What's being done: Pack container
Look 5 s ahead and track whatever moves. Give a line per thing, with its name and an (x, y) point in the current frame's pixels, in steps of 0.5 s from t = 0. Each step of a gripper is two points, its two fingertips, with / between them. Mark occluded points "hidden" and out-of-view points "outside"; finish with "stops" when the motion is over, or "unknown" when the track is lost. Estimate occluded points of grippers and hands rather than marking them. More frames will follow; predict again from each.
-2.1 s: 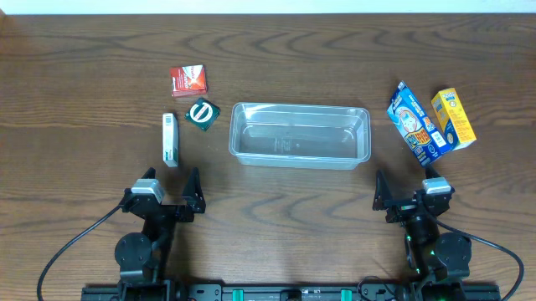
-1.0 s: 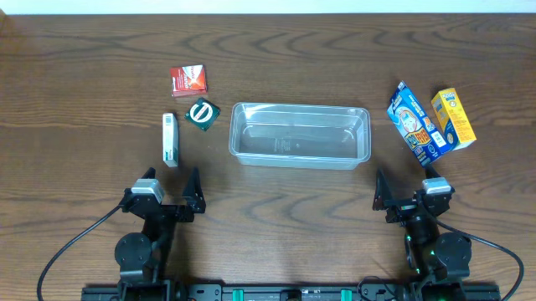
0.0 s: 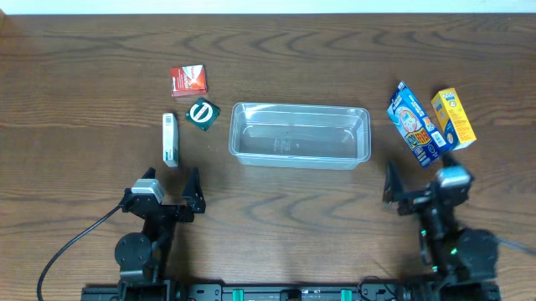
blue Kool Fever box: (419, 124) (419, 124) (419, 124) (419, 124) (419, 124) (419, 124) (418, 124) (417, 121) (419, 101) (419, 62) (390, 56)
robot's right gripper: (390, 156)/(441, 148) (408, 80)/(458, 76) (410, 87)/(454, 85) (399, 108)/(436, 107) (405, 119)/(438, 117) (406, 129)/(433, 127) (414, 132)/(423, 131) (417, 129)/(420, 129) (417, 104)/(422, 105) (428, 64)/(433, 66) (386, 66)/(393, 69)

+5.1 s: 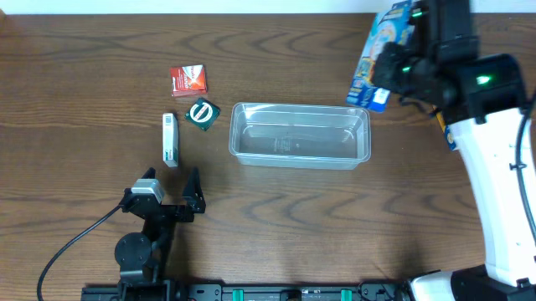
blue Kool Fever box: (384, 55) (340, 94) (323, 120) (324, 131) (323, 136) (317, 138) (317, 144) stops
robot's right gripper: (375, 70)/(382, 72) (336, 92)/(343, 96) (317, 117)/(321, 120) (320, 127)/(322, 130) (326, 135)/(328, 141) (315, 130)/(317, 138) (314, 121)/(316, 132) (306, 110)/(313, 135) (294, 114)/(320, 123) (316, 131)/(316, 131) (314, 134)/(314, 134)

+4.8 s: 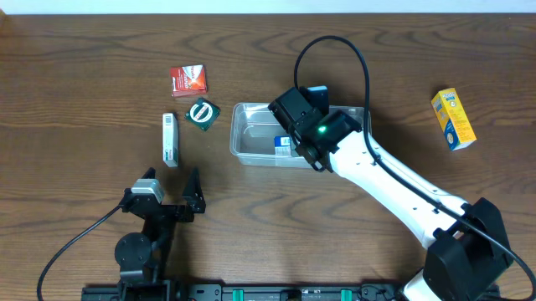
blue Kool Fever box: (316, 145) (316, 145) (316, 145) (315, 150) (314, 159) (314, 161) (314, 161) (314, 161) (313, 161) (316, 157) (317, 152)
robot's right gripper: (315, 135)/(315, 135) (316, 128)/(316, 128) (315, 130)/(315, 130) (315, 137)/(315, 137) (314, 144)/(314, 144) (310, 138)/(310, 138) (312, 155)/(312, 155) (313, 163)/(313, 163) (312, 162)/(312, 162) (314, 161)/(314, 161) (314, 155)/(314, 155)

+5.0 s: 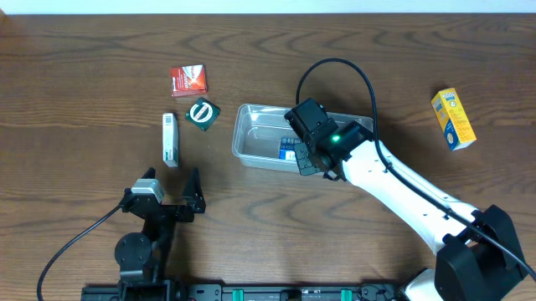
robot's right gripper: (314, 155)/(314, 155) (311, 150)/(311, 149) (311, 151)/(312, 150) (312, 155)/(313, 154) (312, 158)/(314, 158) (307, 153)/(313, 151) (319, 144)/(347, 140) (340, 166)/(340, 166) (338, 185)/(338, 185) (345, 180)/(345, 180) (348, 168)/(348, 168)

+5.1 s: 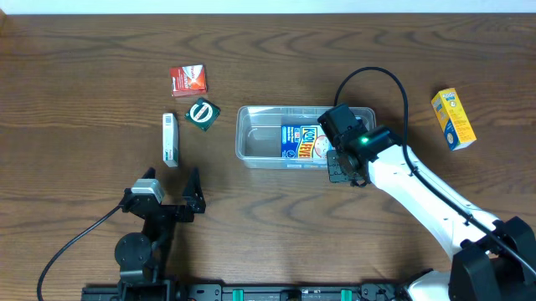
yellow box: (453, 119) (453, 119) (453, 119) (453, 119) (453, 119) (453, 119) (453, 119) (454, 119) (455, 118) (456, 118) (455, 107)
robot's right gripper: (348, 168)/(348, 168) (346, 138)/(386, 136) (419, 127)/(466, 141) (448, 118)/(491, 138) (460, 89)/(503, 105) (443, 107)/(484, 114) (433, 120)/(469, 125) (435, 128)/(458, 132) (445, 128)/(466, 133) (450, 128)/(460, 131) (444, 125)/(453, 128)

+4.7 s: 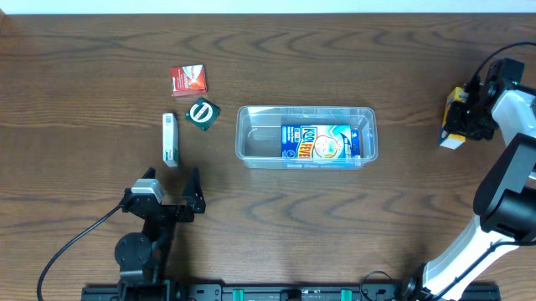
yellow box: (455, 118) (456, 100) (394, 70) (340, 100) (333, 103) (325, 106) (324, 112) (326, 118) (329, 124) (331, 129) (332, 134)
robot's right gripper: (448, 129)/(458, 132) (448, 110)/(458, 113) (386, 91)/(397, 88) (346, 121)/(356, 112) (343, 117)/(353, 105) (334, 120)/(340, 107) (333, 126)/(335, 113) (328, 129)/(329, 117) (337, 139)/(338, 127) (346, 134)/(348, 121) (346, 136)/(348, 119)

